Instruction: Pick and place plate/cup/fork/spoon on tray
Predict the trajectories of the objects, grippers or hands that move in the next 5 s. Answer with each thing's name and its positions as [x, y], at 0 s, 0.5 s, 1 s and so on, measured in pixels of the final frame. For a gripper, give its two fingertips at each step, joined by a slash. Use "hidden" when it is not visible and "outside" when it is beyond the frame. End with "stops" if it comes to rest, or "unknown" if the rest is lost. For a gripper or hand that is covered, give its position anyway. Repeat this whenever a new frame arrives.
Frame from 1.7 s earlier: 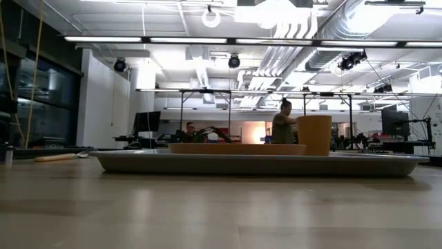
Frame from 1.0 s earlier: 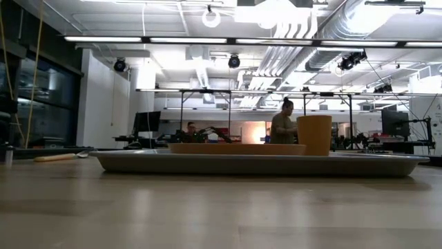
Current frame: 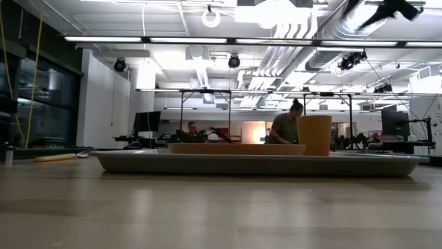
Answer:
robot's right gripper: [338, 22]/[352, 32] [364, 100]/[386, 103] [372, 136]/[396, 140] [370, 148]/[393, 151] [368, 158]/[392, 161] [376, 163]/[390, 164] [380, 163]/[386, 164] [380, 163]/[385, 164] [378, 158]/[383, 158] [369, 141]/[374, 142] [343, 91]/[346, 92]

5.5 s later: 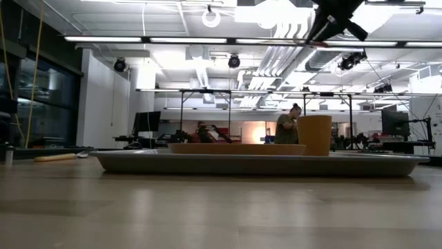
fork with pink handle: [310, 43] [255, 41] [200, 38] [154, 62] [138, 114] [146, 143] [161, 151] [166, 153] stops
orange plate: [237, 151] [237, 151] [237, 151] [237, 151] [237, 151] [239, 151] [246, 151] [251, 151] stops
robot's right gripper: [307, 45]/[310, 47] [264, 39]/[267, 42] [189, 27]/[192, 32] [151, 56]/[154, 61] [144, 116]/[149, 119] [155, 145]/[160, 148] [167, 151]/[172, 153] [168, 150]/[173, 152] [166, 150]/[175, 155] [151, 127]/[160, 131] [195, 115]/[195, 115]

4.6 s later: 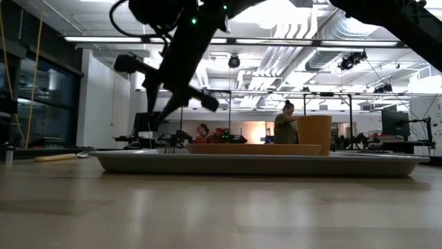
robot's left gripper: outside outside outside outside outside outside [154, 97]/[154, 97] [157, 143]/[157, 143] [165, 147]/[165, 147] [171, 148]/[171, 148] [165, 100]/[165, 100]
robot's right gripper: [151, 121]/[158, 124] [218, 114]/[218, 114] [291, 78]/[291, 78] [291, 7]/[291, 7] outside outside outside stops

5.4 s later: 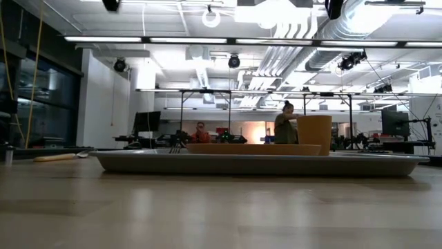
robot's left gripper: outside outside outside outside outside outside outside [125, 17]/[132, 7] [59, 98]/[73, 99] [63, 128]/[79, 129] [67, 144]/[84, 146]

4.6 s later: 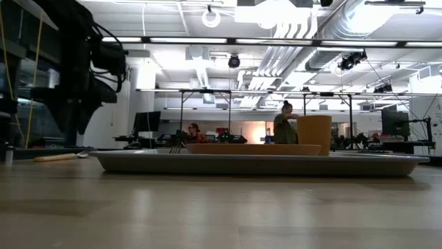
spoon with wooden handle: [64, 157] [64, 157] [64, 157] [63, 157] [60, 157] [70, 151] [86, 134] [114, 109] [137, 67] [156, 22] [146, 53]
robot's left gripper: [63, 131]/[79, 133] [67, 146]/[83, 149] [53, 161]/[72, 162] [57, 160]/[70, 161] [63, 160]/[66, 161] [72, 155]/[75, 155] [87, 138]/[90, 138] [117, 113]/[120, 111] [144, 74]/[146, 71] [163, 25]/[164, 21] [154, 50]/[157, 48]

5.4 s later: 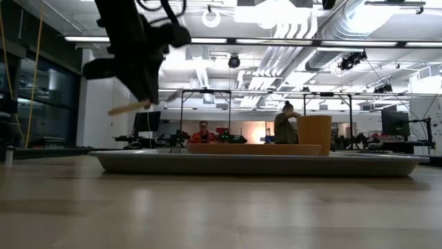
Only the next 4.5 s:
spoon with wooden handle: [143, 104] [142, 122] [141, 140] [141, 151] [143, 153] [144, 155] stops
robot's left gripper: [152, 102]/[156, 101] [157, 128]/[160, 127] [151, 146]/[155, 145] [140, 154]/[144, 153] [141, 162]/[145, 161] [142, 164]/[149, 162] [142, 162]/[153, 159] [152, 143]/[164, 138] [189, 31]/[193, 21] outside

